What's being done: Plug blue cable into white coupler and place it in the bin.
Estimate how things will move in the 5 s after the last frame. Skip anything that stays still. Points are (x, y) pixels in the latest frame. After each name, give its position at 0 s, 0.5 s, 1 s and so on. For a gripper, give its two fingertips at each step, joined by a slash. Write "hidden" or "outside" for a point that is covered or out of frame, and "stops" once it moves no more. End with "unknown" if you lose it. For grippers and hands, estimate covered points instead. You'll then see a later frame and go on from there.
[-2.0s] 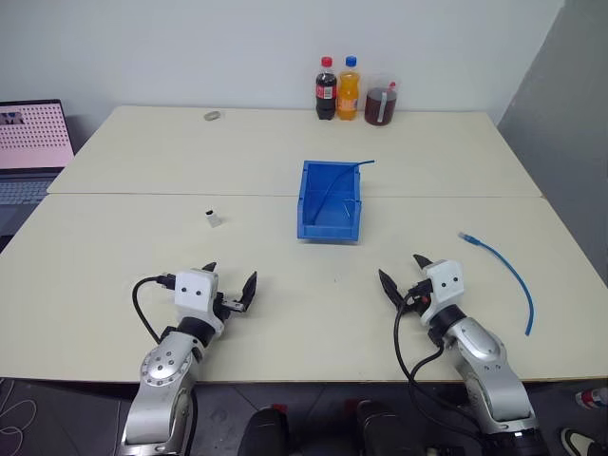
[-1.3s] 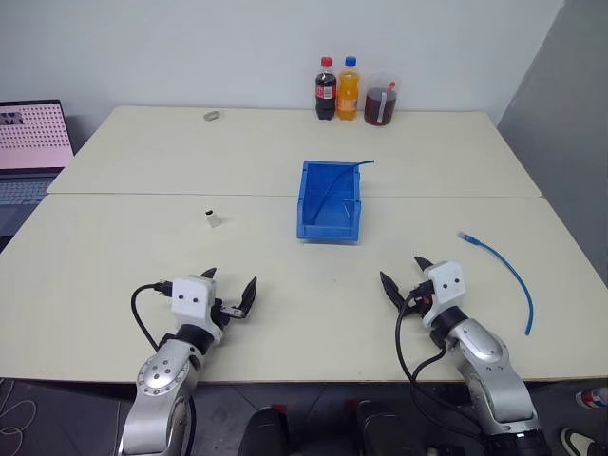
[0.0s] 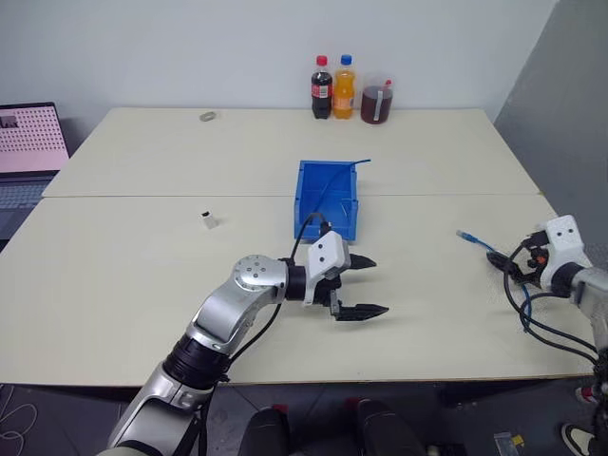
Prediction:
blue ethernet cable: (511, 272) (513, 272) (493, 275) (374, 283) (363, 288) (366, 288) (368, 289) (373, 287) (384, 271) (401, 242) (417, 213)
white coupler: (209, 220) (214, 220) (212, 220) (214, 218) (215, 216) (219, 214) (224, 214) (224, 215) (221, 215) stops
left gripper: (377, 264)/(389, 309) (376, 274)/(388, 318) (336, 294)/(347, 338) (263, 281)/(279, 313) (256, 277)/(272, 310) (284, 262)/(296, 296) (302, 271)/(308, 292) (310, 281)/(312, 288) (318, 272)/(320, 279) (323, 257)/(325, 264) (329, 242)/(330, 248)
right gripper: (486, 253)/(526, 241) (490, 256)/(502, 250) (465, 260)/(468, 256) (339, 276)/(341, 271) (328, 288)/(328, 267) (341, 305)/(350, 278) (337, 306)/(348, 278) (337, 305)/(350, 276) (338, 292)/(352, 266) (335, 269)/(347, 250) (332, 247)/(343, 234)

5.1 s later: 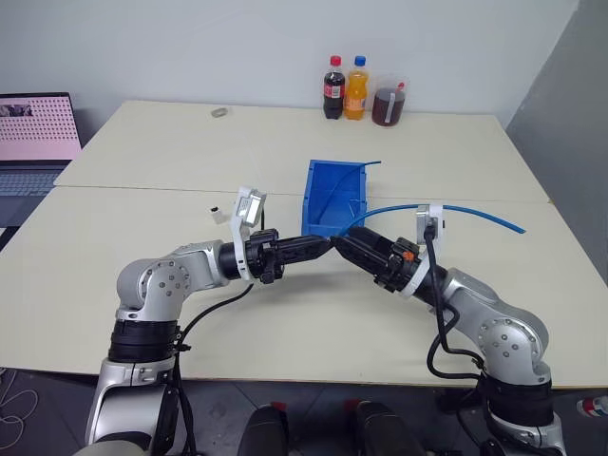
blue ethernet cable: (421, 207) (416, 209) (409, 212) (409, 212) (411, 214) (411, 214) (411, 214) (411, 214) (411, 214) (437, 235) (439, 239)
white coupler: (218, 216) (215, 216) (212, 216) (216, 214) (220, 213) hidden hidden hidden hidden (296, 241) (329, 295)
left gripper: (330, 239)/(332, 245) (323, 244)/(327, 253) (311, 249)/(317, 263) (268, 246)/(292, 260) (205, 229)/(257, 227) (199, 222)/(246, 216) (196, 219)/(240, 211) (203, 217)/(236, 210) (213, 214)/(229, 211) (299, 239)/(307, 250) (330, 292)/(334, 309)
right gripper: (332, 242)/(342, 231) (327, 241)/(338, 233) (323, 244)/(330, 239) (325, 244)/(330, 239) (330, 244)/(334, 239) (331, 244)/(335, 239) (331, 244)/(335, 239) (332, 244)/(335, 239) (331, 243)/(335, 239) (350, 272)/(353, 266) (351, 276)/(354, 271)

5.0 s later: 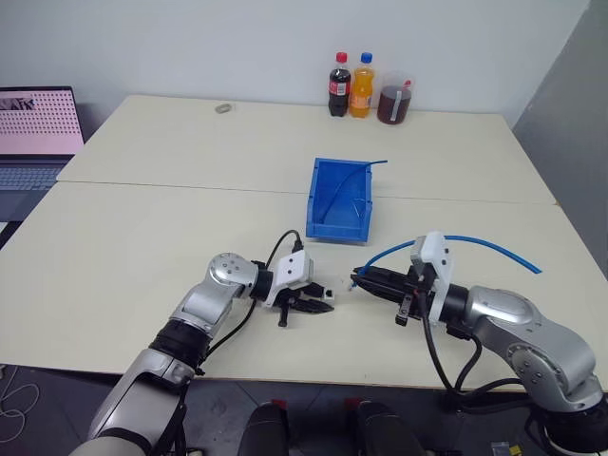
blue ethernet cable: (439, 239) (399, 246) (399, 255) (395, 260) (391, 256) (387, 252) (404, 226) (412, 192) (386, 141) (378, 161) (380, 161)
white coupler: (329, 295) (332, 297) (331, 296) (329, 298) (327, 298) (325, 300) (336, 279) (344, 248) (338, 193) stops
left gripper: (330, 292)/(334, 309) (333, 294)/(337, 310) (332, 293)/(336, 310) (329, 294)/(335, 310) (328, 294)/(334, 310) (326, 295)/(332, 313) (305, 254)/(320, 280) (286, 217)/(309, 251) (273, 204)/(300, 236) (259, 201)/(287, 230) (229, 201)/(261, 225)
right gripper: (351, 276)/(354, 271) (329, 282)/(332, 275) (329, 288)/(332, 279) (325, 291)/(327, 282) (324, 294)/(325, 284) (321, 295)/(322, 287) (334, 269)/(336, 262) (342, 233)/(345, 227) (346, 185)/(350, 175) (385, 232)/(398, 204) (382, 245)/(410, 225)

